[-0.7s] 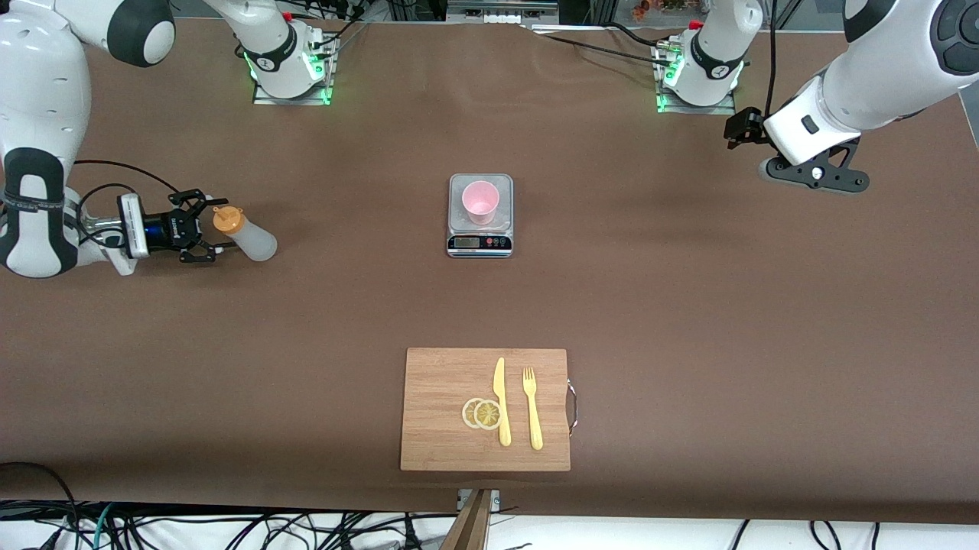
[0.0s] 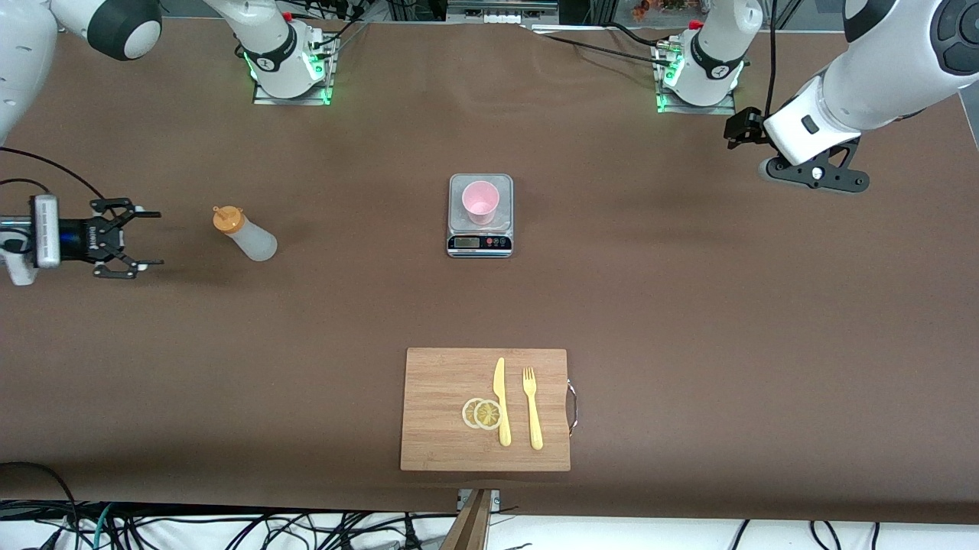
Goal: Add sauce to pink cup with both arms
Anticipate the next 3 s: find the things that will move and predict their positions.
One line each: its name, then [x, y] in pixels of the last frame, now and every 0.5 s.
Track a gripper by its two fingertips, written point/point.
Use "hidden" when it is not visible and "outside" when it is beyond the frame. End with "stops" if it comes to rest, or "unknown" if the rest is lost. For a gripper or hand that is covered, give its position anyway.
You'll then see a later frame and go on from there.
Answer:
robot's right gripper: [164, 260]/[161, 216] [110, 282]/[114, 233] [104, 307]/[129, 267] [102, 278]/[155, 253] [77, 242]/[136, 221] [42, 219]/[107, 204] [54, 201]/[117, 197]

